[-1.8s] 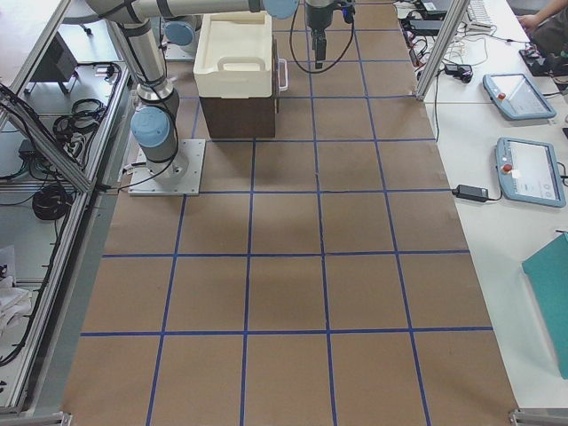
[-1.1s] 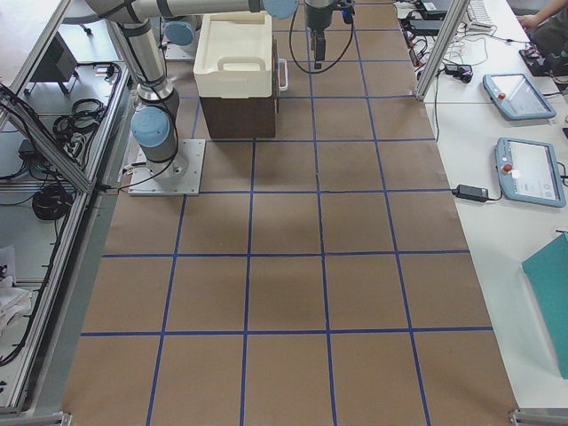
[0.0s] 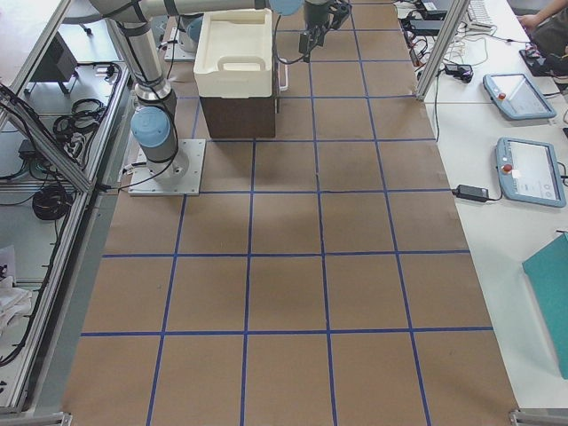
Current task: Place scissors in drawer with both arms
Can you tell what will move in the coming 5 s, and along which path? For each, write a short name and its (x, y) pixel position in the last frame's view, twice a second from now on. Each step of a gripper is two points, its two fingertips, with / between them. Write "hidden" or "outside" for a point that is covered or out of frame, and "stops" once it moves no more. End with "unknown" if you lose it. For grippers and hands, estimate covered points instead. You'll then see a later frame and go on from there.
robot's left gripper: outside outside outside (273, 1)/outside (271, 7)/(256, 3) (271, 14)/(255, 10) (273, 14)/(257, 11) (276, 14)/(260, 12) stops
robot's right gripper: (319, 48)/(307, 63) (316, 47)/(297, 56) (316, 54)/(295, 58) (313, 63)/(293, 65) (309, 71)/(290, 72) (305, 75)/(286, 74) (303, 77)/(285, 76) (301, 79)/(283, 76) (301, 80)/(283, 77) stops

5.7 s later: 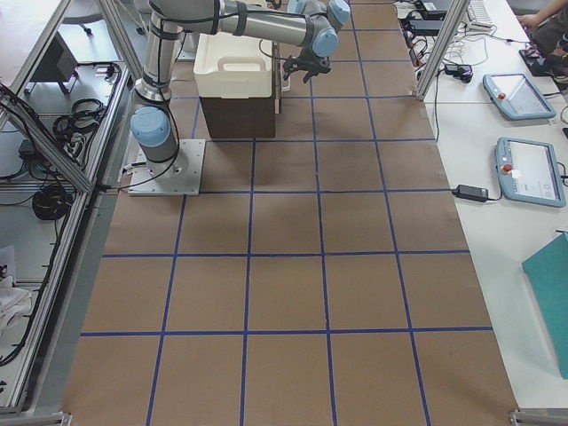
wooden drawer with white handle: (260, 80) (262, 80) (264, 80) (267, 80) (269, 80) (272, 80) (274, 81) (278, 81) (281, 81) (283, 81) (285, 82)
robot's left gripper: (274, 18)/(262, 17) (273, 19)/(262, 17) (271, 19)/(263, 18) (271, 17)/(265, 17) (276, 4)/(271, 4) outside outside outside outside outside outside
robot's right gripper: (303, 83)/(285, 80) (306, 82)/(288, 80) (308, 82)/(290, 81) (311, 82)/(292, 81) (313, 82)/(295, 81) (316, 81)/(297, 81) (319, 81)/(300, 82) (323, 81)/(304, 82) (326, 82)/(308, 84) (328, 81)/(310, 84) (330, 82)/(312, 85)

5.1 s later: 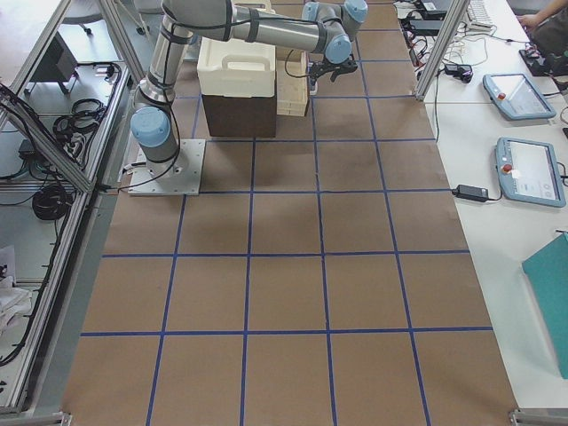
wooden drawer with white handle: (286, 82) (289, 82) (292, 82) (295, 82) stops
robot's left gripper: outside outside outside outside outside outside outside (308, 14)/(300, 14) (305, 35)/(297, 35) (299, 54)/(291, 53) (298, 64)/(290, 63)
robot's right gripper: (331, 82)/(313, 85) (335, 82)/(317, 86) (338, 81)/(320, 85) (341, 81)/(323, 86) (343, 80)/(325, 85) (345, 72)/(327, 79) (343, 53)/(333, 67) (335, 52)/(336, 66) (326, 58)/(331, 73) (322, 62)/(327, 78) (322, 62)/(326, 79)

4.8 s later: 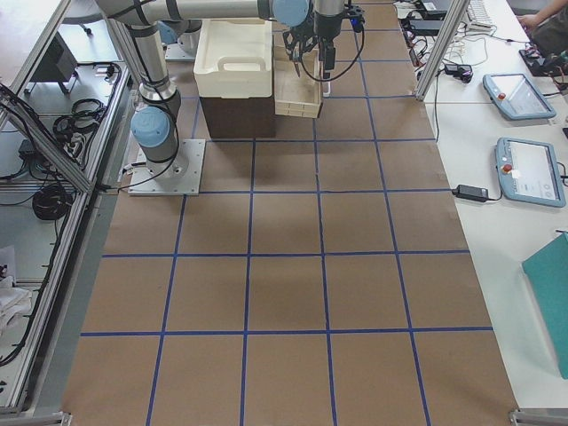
orange-handled scissors: (296, 59) (295, 67) (293, 71) (291, 77) stops
robot's left gripper: (298, 62)/(290, 61) (297, 69)/(289, 68) (294, 73)/(286, 72) (293, 75)/(285, 73) (299, 68)/(280, 65) (310, 39)/(287, 39) outside outside outside outside outside
robot's right gripper: (322, 62)/(326, 78) (322, 62)/(326, 79) (322, 62)/(325, 78) (321, 60)/(323, 76) (320, 57)/(323, 74) (319, 56)/(321, 74) (317, 55)/(318, 73) (316, 54)/(317, 72) (316, 52)/(316, 70) stops

